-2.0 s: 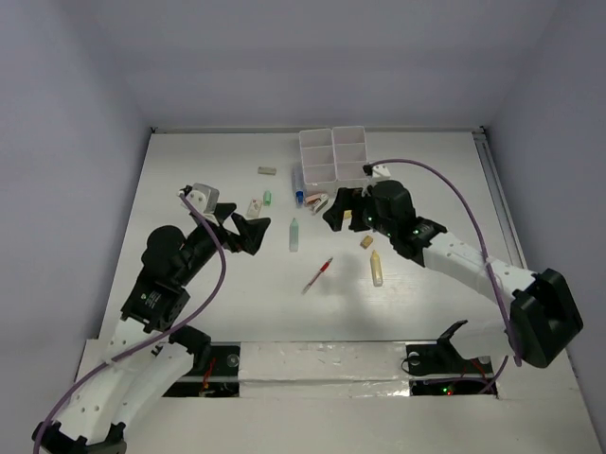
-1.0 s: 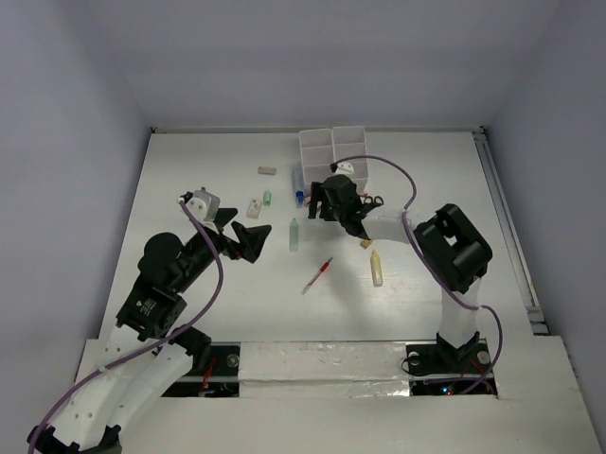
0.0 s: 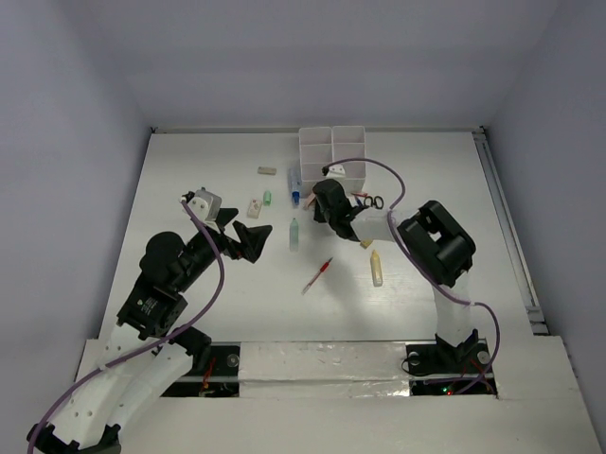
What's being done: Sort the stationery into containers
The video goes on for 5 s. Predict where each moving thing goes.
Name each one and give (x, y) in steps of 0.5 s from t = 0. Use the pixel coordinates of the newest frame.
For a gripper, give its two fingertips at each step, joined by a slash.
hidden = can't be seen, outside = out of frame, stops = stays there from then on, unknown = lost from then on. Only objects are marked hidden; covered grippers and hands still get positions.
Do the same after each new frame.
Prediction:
pink mini stapler: (313, 201) (309, 190) (316, 154) (316, 139) (313, 137) (314, 137) (315, 138) (315, 138) hidden hidden hidden
robot's right gripper: (319, 207)/(321, 207) (320, 205)/(322, 205) (322, 150)/(323, 150) (319, 150)/(321, 150) (318, 148)/(320, 148) (320, 145)/(322, 145) (320, 148)/(322, 148) (321, 146)/(324, 147) (320, 143)/(326, 144) (340, 164)/(350, 164) (362, 226)/(374, 226)

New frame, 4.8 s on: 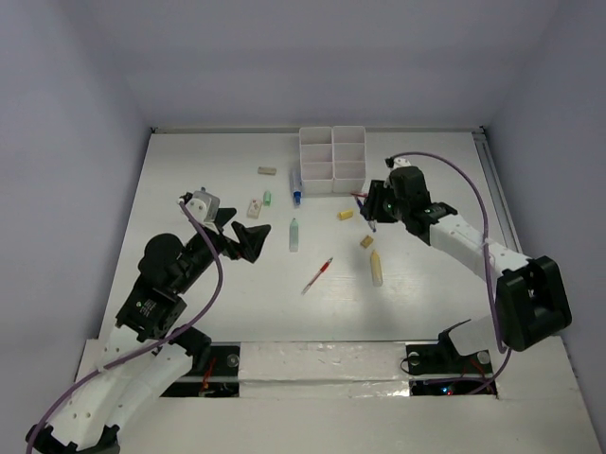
robot's left gripper: (238, 209)/(270, 225) (230, 205)/(265, 207) (239, 205)/(266, 205) (247, 209)/(262, 211) (252, 205)/(259, 206) (253, 187)/(260, 188) (304, 122)/(311, 124) (314, 133)/(320, 137) (315, 132)/(320, 137) (312, 132)/(317, 137) (310, 125)/(324, 138)
robot's right gripper: (360, 210)/(371, 210) (356, 222)/(367, 222) (363, 215)/(373, 213) stops

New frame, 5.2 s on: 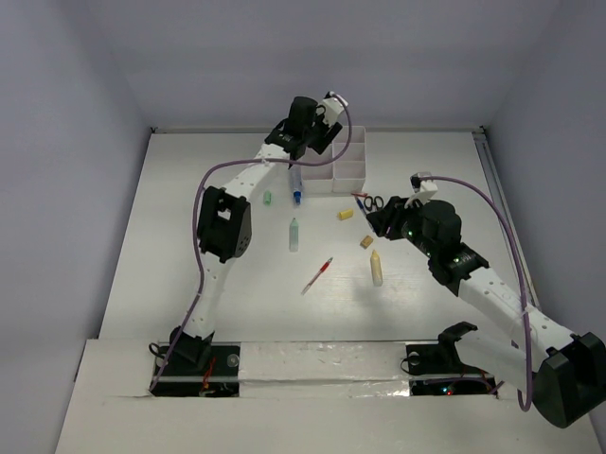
robot's left gripper: (312, 125)/(326, 138) (318, 115)/(319, 116) (314, 125)/(315, 126) (315, 137)/(316, 137) (316, 149)/(317, 149) (310, 143)/(311, 143) (309, 142)/(310, 142) (307, 144)/(308, 144) (288, 156)/(300, 157) (256, 182)/(289, 189) (230, 201)/(266, 211)
robot's right gripper: (367, 214)/(377, 213) (368, 214)/(375, 213) (369, 214)/(372, 214) (369, 214)/(372, 214) (368, 215)/(371, 215) (367, 215)/(370, 215) (367, 216)/(370, 215) (366, 216)/(369, 216) (355, 222)/(366, 220) (315, 228)/(336, 223) (293, 207)/(312, 205)

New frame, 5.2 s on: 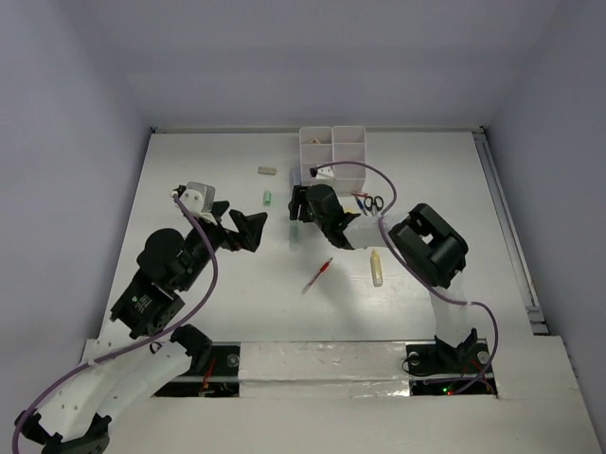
clear bottle with blue cap: (295, 186) (295, 186) (294, 186) (292, 188) (288, 194) (291, 204) (311, 227) (310, 232) (308, 233) (304, 230) (301, 228)
robot's left gripper: (231, 202)/(267, 213) (231, 201)/(267, 212) (231, 201)/(267, 212) (231, 201)/(267, 211) (226, 199)/(263, 207) (255, 204)/(285, 210) (286, 210)/(305, 211) (292, 214)/(309, 214) (295, 214)/(307, 216) (296, 212)/(302, 212) (291, 205)/(296, 206)
robot's right gripper: (290, 204)/(307, 203) (289, 201)/(304, 200) (294, 198)/(300, 198) (296, 201)/(300, 201) (291, 192)/(295, 192) (305, 222)/(309, 220) (326, 247)/(328, 244) (325, 251)/(327, 248) (321, 247)/(323, 243) (318, 243)/(321, 239) (311, 242)/(322, 229)

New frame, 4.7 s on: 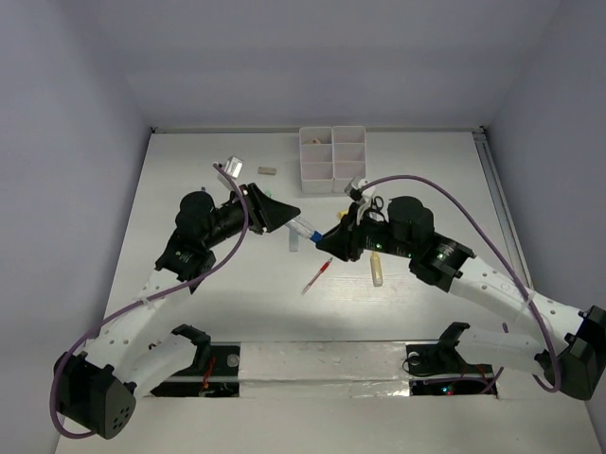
clear bottle with blue cap: (303, 229) (300, 227) (297, 224) (294, 222) (291, 218) (287, 214) (281, 211) (272, 210) (279, 220) (298, 238) (311, 254)
robot's left gripper: (294, 209)/(299, 210) (291, 202)/(295, 203) (288, 198)/(291, 199) (287, 197)/(291, 198) (291, 205)/(295, 206) (290, 205)/(294, 206) (283, 206)/(283, 206) (278, 205)/(277, 206) (276, 203)/(276, 204) (274, 215)/(284, 221) (287, 254)/(292, 267)
robot's right gripper: (316, 241)/(319, 236) (309, 240)/(319, 227) (305, 237)/(307, 234) (303, 238)/(305, 234) (302, 231)/(304, 227) (301, 236)/(312, 219) (295, 238)/(301, 219) (278, 219)/(281, 204) (276, 214)/(277, 208) (313, 223)/(314, 217) (320, 262)/(318, 257)

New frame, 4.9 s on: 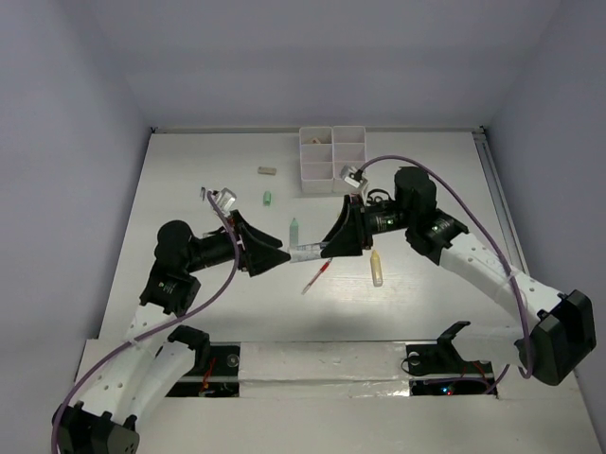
clear bottle with blue cap: (312, 252) (308, 261) (305, 264) (305, 237) (305, 219) (304, 215) (324, 177) (345, 141) stops
robot's left gripper: (282, 242)/(290, 254) (293, 270)/(296, 280) (296, 275)/(298, 280) (298, 245)/(301, 249) (296, 233)/(299, 237) (297, 231)/(300, 235) (252, 203)/(279, 216) (238, 210)/(270, 221) stops
robot's right gripper: (321, 254)/(319, 249) (307, 270)/(305, 266) (301, 269)/(300, 262) (304, 248)/(312, 230) (296, 233)/(300, 218) (294, 218)/(295, 213) (325, 162)/(332, 160) (341, 130)/(351, 130) (349, 118)/(359, 117) (351, 120)/(361, 118) (346, 124)/(364, 121)

